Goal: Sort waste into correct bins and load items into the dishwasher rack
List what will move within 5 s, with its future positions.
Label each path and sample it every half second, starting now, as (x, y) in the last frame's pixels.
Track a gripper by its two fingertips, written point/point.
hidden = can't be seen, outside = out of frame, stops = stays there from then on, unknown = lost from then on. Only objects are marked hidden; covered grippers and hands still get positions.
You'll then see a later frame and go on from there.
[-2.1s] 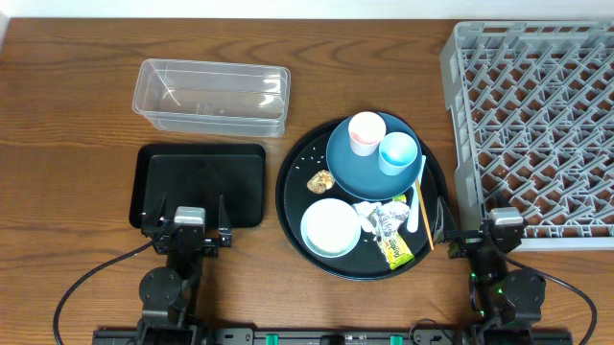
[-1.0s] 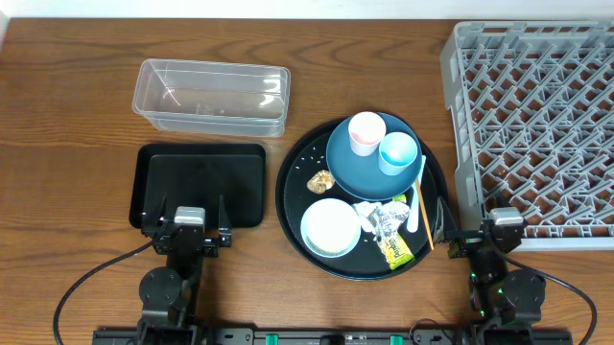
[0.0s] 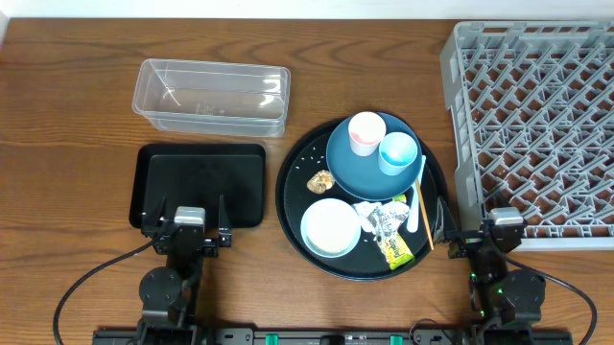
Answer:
robot's left gripper: (170, 195)/(221, 197) (170, 195)/(221, 197) (170, 195)/(221, 197) (194, 190)/(243, 204) (203, 191)/(251, 209) (206, 189)/(254, 203) (234, 194)/(270, 210) (229, 214)/(254, 215) (200, 207)/(227, 202) (196, 224)/(223, 218) (218, 239)/(243, 237)

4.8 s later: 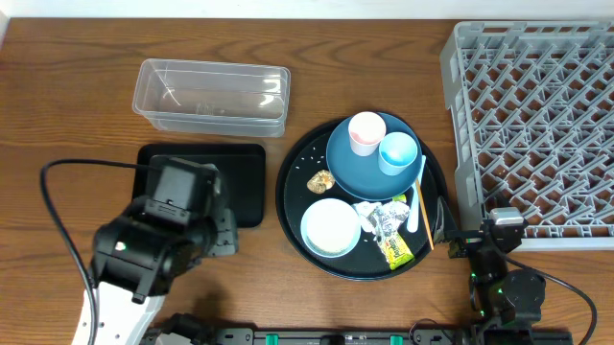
robot's left gripper: (206, 232)/(232, 228) (248, 230)/(273, 232) (278, 218)/(315, 224) (301, 207)/(326, 211) (329, 218)/(351, 223) (337, 228)/(353, 233) (347, 233)/(362, 239) stops

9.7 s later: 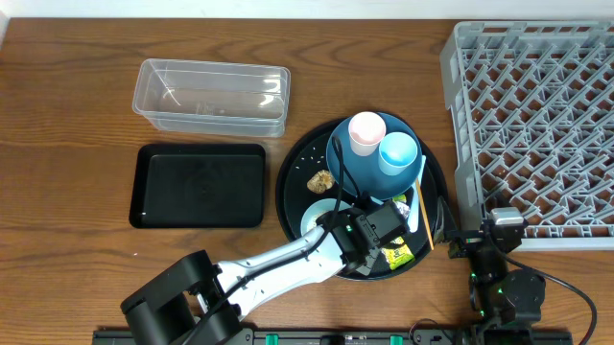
light blue bowl: (330, 228) (330, 228) (330, 228) (330, 228) (330, 228) (330, 228) (328, 227) (326, 227) (323, 227) (311, 225) (285, 205)
white rice: (330, 226) (330, 226) (330, 226) (330, 226) (330, 226) (330, 226) (328, 227) (326, 228) (323, 228) (311, 227) hidden
robot's left gripper: (345, 243)/(358, 249) (345, 243)/(358, 249) (345, 242)/(357, 248) (344, 242)/(356, 248) (344, 242)/(356, 248) (345, 243)/(355, 248) (346, 245)/(352, 248) (348, 244)/(349, 245) (344, 244)/(345, 245) (335, 237)/(336, 238) (311, 213)/(312, 214)

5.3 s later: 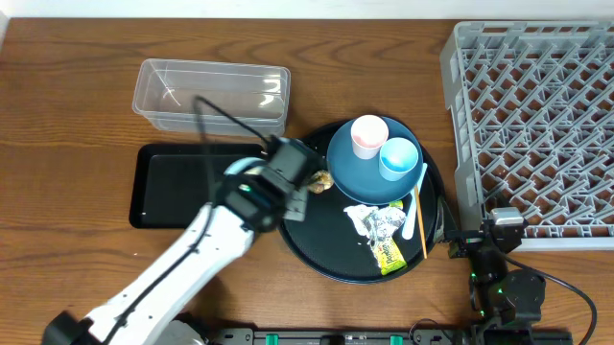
light blue bowl: (251, 185) (195, 178) (172, 175) (188, 169) (187, 163) (190, 170) (189, 167) (190, 167) (192, 163) (193, 156) (202, 156)
white rice: hidden hidden (171, 179) (185, 172) (180, 172) (180, 179) (176, 195) (178, 199) (179, 199) stops
robot's left gripper: (275, 190)/(276, 190) (218, 170)/(219, 170) (195, 162)/(196, 162) (209, 157)/(210, 157) (198, 153)/(199, 153) (195, 162)/(195, 161) (184, 158)/(184, 158) (183, 158)/(183, 157) (185, 158)/(185, 157) (184, 151)/(183, 151) (198, 146)/(198, 145)

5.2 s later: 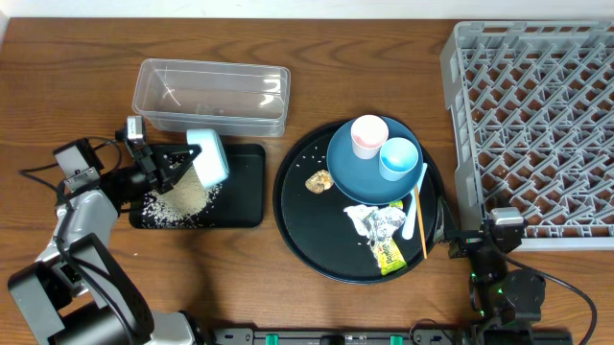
light blue bowl: (208, 158) (222, 159) (210, 152) (208, 155) (207, 158) (202, 162) (196, 166) (212, 179) (246, 195) (287, 199) (303, 218)
robot's left gripper: (200, 148)/(200, 147) (213, 148)/(213, 147) (201, 140)/(201, 140) (198, 144)/(198, 144) (196, 145)/(196, 145) (187, 135)/(187, 135) (193, 147)/(193, 146) (230, 174)/(230, 174) (271, 198)/(272, 198) (302, 225)/(303, 225) (318, 236)/(318, 236)

